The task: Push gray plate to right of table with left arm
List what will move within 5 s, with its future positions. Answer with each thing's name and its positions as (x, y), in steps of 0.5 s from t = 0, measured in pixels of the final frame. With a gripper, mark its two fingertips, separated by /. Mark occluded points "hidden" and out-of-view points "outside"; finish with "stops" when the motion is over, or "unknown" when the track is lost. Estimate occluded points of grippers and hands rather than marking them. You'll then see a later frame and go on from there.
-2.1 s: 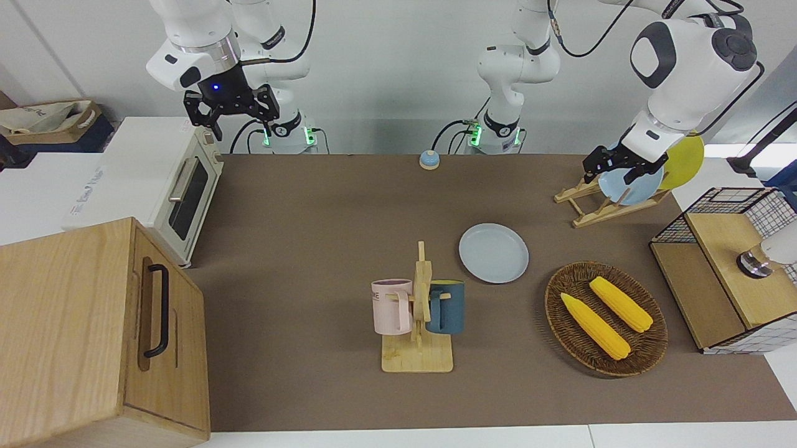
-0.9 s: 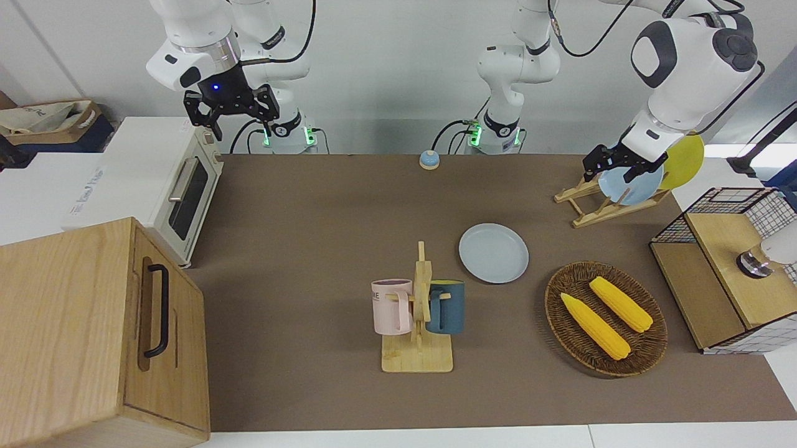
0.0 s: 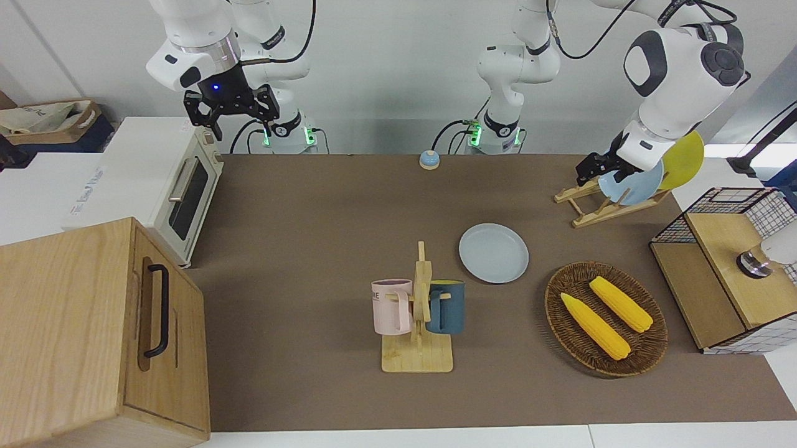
robot's left gripper: (581, 183)/(615, 179) (565, 196)/(595, 189) (547, 207)/(574, 197) (532, 218)/(558, 206) (518, 228)/(542, 215) (513, 238)/(535, 225) (510, 242)/(532, 230) (509, 243)/(529, 231) (513, 241)/(519, 238) (514, 240)/(515, 239) (506, 240)/(506, 239)

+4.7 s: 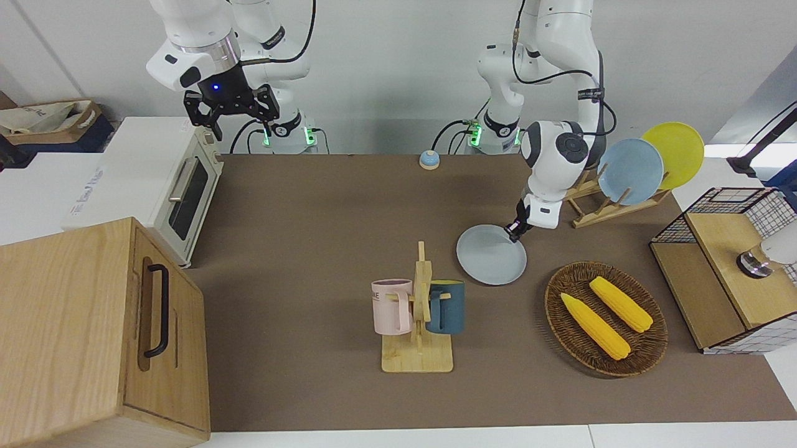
gray plate: (491, 255) (474, 253) (454, 250) (433, 246) (413, 243) (396, 242) (381, 241) (367, 241) (354, 239) (343, 238) (333, 237)
robot's left gripper: (513, 240)/(514, 239) (496, 238)/(496, 238) (475, 234)/(476, 234) (452, 229)/(452, 228) (433, 227)/(434, 226) (416, 225)/(416, 224) (398, 222)/(399, 221) (385, 221)/(386, 220) (375, 222)/(376, 222) (363, 218)/(363, 217) (352, 218)/(353, 217)

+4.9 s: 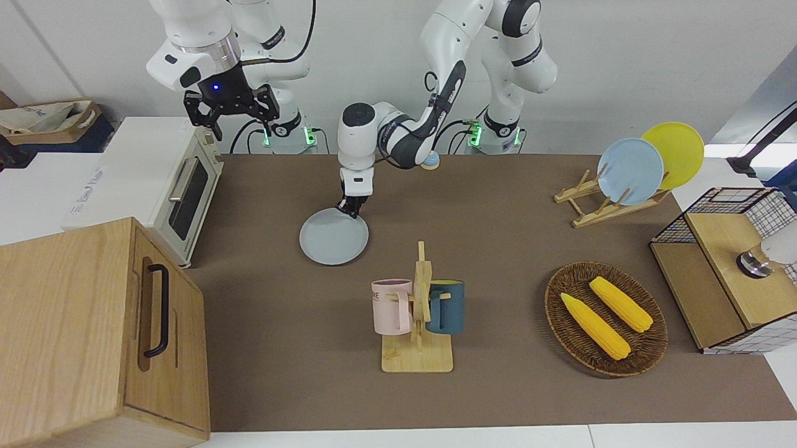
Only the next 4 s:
robot's left gripper: (354, 217)/(355, 217) (348, 219)/(349, 219) (343, 225)/(355, 215) (341, 227)/(361, 209) (360, 229)/(383, 210) (409, 218)/(435, 199) (492, 197)/(524, 182) (554, 188)/(589, 177) (582, 176)/(620, 169)

